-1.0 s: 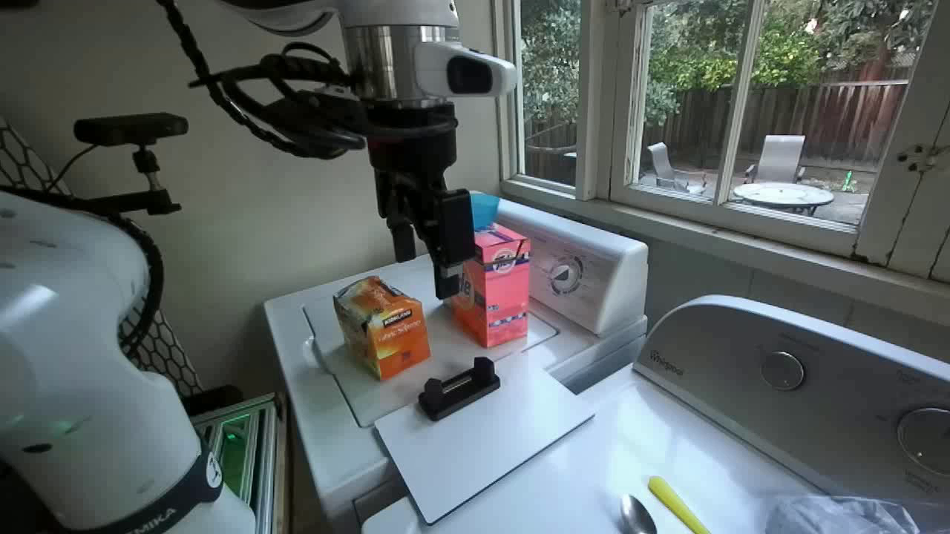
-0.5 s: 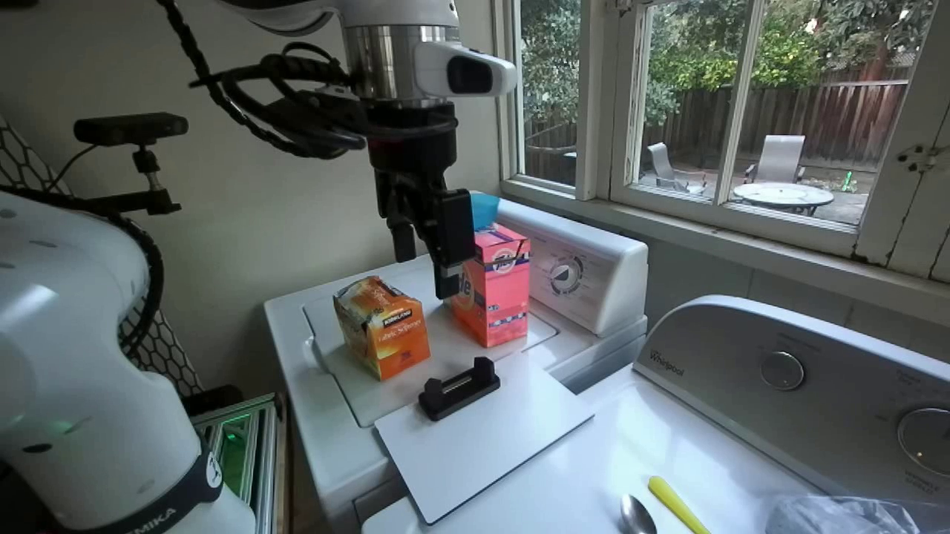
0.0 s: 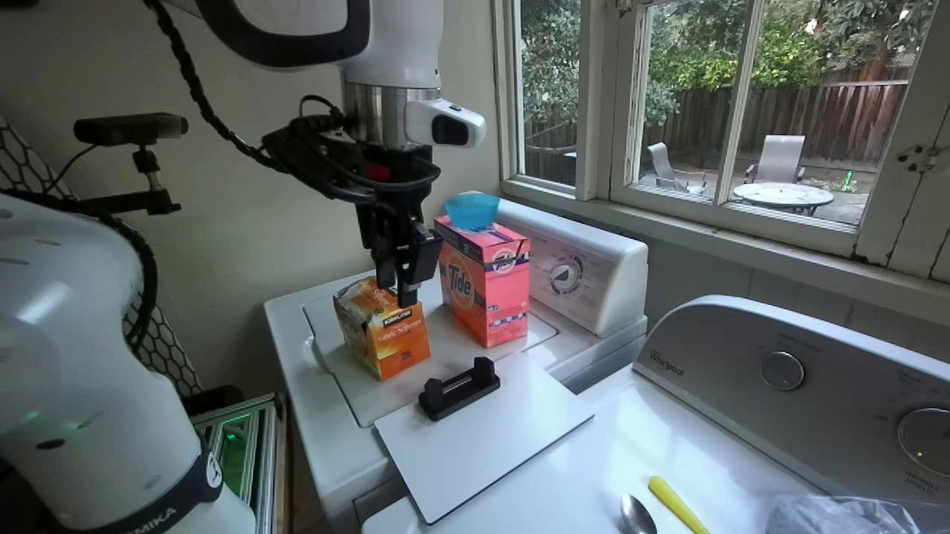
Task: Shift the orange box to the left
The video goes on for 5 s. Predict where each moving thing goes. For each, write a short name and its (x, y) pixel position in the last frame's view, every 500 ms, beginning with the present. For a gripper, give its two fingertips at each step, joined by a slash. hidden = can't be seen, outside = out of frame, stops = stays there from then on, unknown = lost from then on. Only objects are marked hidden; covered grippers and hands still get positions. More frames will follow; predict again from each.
orange box: (382, 328) (382, 328) (382, 328) (382, 328) (382, 328) (382, 328) (382, 328) (374, 322) (358, 309) (346, 297) (343, 290)
gripper: (408, 306)/(388, 289) (388, 286)/(388, 286) (393, 286)/(393, 286) (386, 284)/(385, 284) (379, 300)/(379, 300) (384, 308)/(384, 308) (399, 322)/(399, 322) (385, 330)/(385, 330) (355, 314)/(355, 313) (340, 301)/(340, 301) (341, 287)/(341, 287)

